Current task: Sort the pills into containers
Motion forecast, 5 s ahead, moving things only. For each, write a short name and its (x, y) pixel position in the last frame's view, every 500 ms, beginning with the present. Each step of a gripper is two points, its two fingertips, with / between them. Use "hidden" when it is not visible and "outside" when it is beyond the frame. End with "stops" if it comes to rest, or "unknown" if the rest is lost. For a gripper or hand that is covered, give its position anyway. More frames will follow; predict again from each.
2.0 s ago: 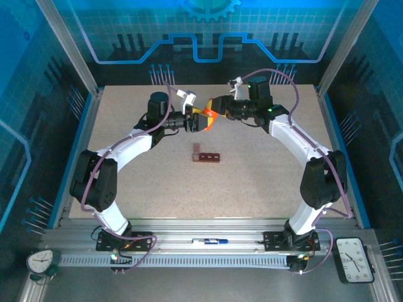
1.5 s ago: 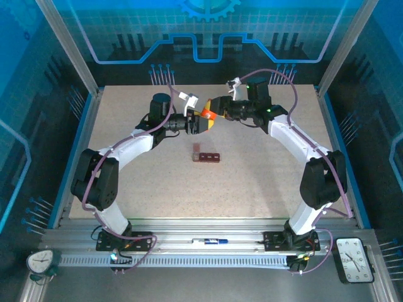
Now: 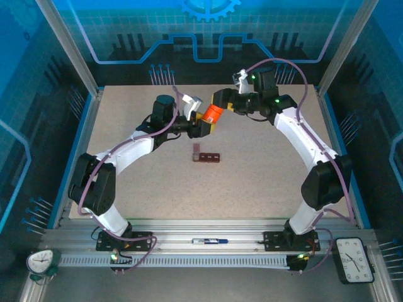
robot's right gripper: (212, 101)/(223, 105) (211, 103)/(219, 106) (213, 103)/(218, 104) (219, 101)/(227, 100) (220, 97)/(229, 104) (210, 99)/(218, 104) (212, 101)/(217, 103) (213, 102)/(220, 102) (218, 97)/(228, 103) (211, 101)/(221, 106) (212, 103)/(218, 106)

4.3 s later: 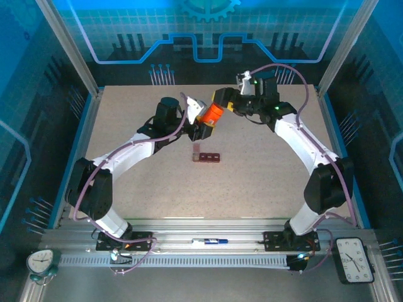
robot's right gripper: (212, 98)/(223, 104) (211, 103)/(218, 106) (213, 101)/(218, 102) (219, 97)/(229, 102) (215, 100)/(226, 108) (210, 105)/(217, 109) (213, 106)/(218, 106) (220, 100)/(228, 103) (218, 101)/(228, 108) (214, 106)/(220, 110) (214, 106)/(219, 106)

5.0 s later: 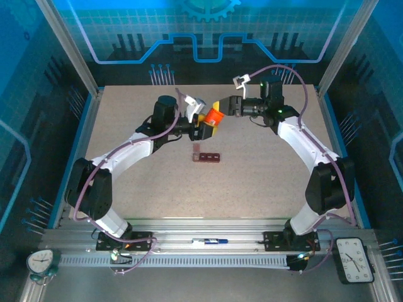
robot's right gripper: (214, 106)/(219, 106) (222, 97)/(231, 103) (214, 101)/(225, 107) (214, 105)/(219, 108) (215, 104)/(219, 103) (221, 96)/(230, 99) (217, 100)/(227, 107) (213, 105)/(220, 109) (213, 106)/(218, 106) (216, 100)/(220, 100) (219, 96)/(230, 102)

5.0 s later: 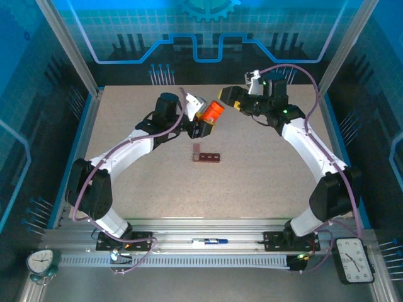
orange bottle cap: (217, 106) (219, 109) (218, 109) (218, 108) (218, 108) (218, 109) (219, 109) (221, 109) (223, 109) (232, 109) (245, 121)
robot's right gripper: (219, 95)/(230, 102) (212, 103)/(224, 109) (214, 105)/(221, 108) (217, 106)/(222, 106) (227, 97)/(235, 102) (214, 104)/(224, 109) (214, 106)/(220, 109) (219, 105)/(221, 104) (220, 106)/(222, 105) (224, 105)/(228, 103) (243, 116)/(250, 117)

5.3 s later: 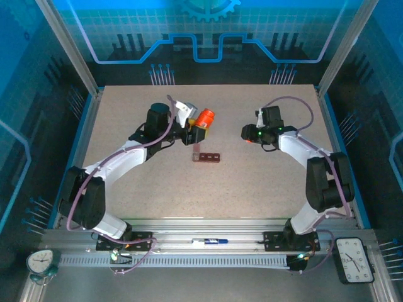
orange pill bottle: (203, 121) (197, 123) (193, 125) (190, 132) (186, 143) (186, 152) (188, 157) (189, 159) stops
orange bottle cap: (249, 138) (249, 149) stops
robot's left gripper: (201, 125)/(208, 131) (195, 126)/(202, 132) (191, 128)/(199, 133) (189, 133)/(197, 138) (182, 149)/(190, 153) (183, 156)/(191, 160) (183, 164)/(191, 167) stops
robot's right gripper: (244, 133)/(252, 135) (245, 145)/(254, 147) (241, 147)/(255, 150) (229, 140)/(244, 143) (217, 145)/(231, 144) (212, 150)/(225, 148) (211, 152)/(224, 150) (210, 153)/(224, 151) (210, 153)/(223, 151) (210, 155)/(223, 152) (210, 157)/(223, 154)

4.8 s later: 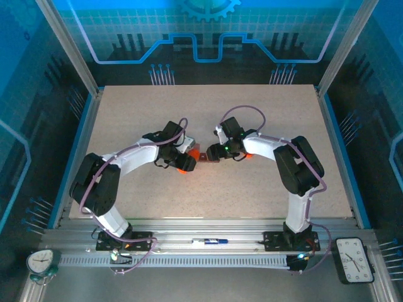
orange pill bottle: (188, 160) (187, 160) (187, 159) (187, 160) (187, 160) (187, 159) (188, 160) (189, 159) (190, 158) (190, 154) (190, 150)
robot's left gripper: (184, 164)/(192, 168) (183, 164)/(192, 167) (182, 162)/(191, 166) (182, 164)/(190, 168) (182, 164)/(191, 168) (183, 162)/(191, 166) (182, 163)/(191, 167) (184, 163)/(192, 167) (184, 162)/(192, 167) (185, 157)/(194, 161) (185, 151)/(194, 155)

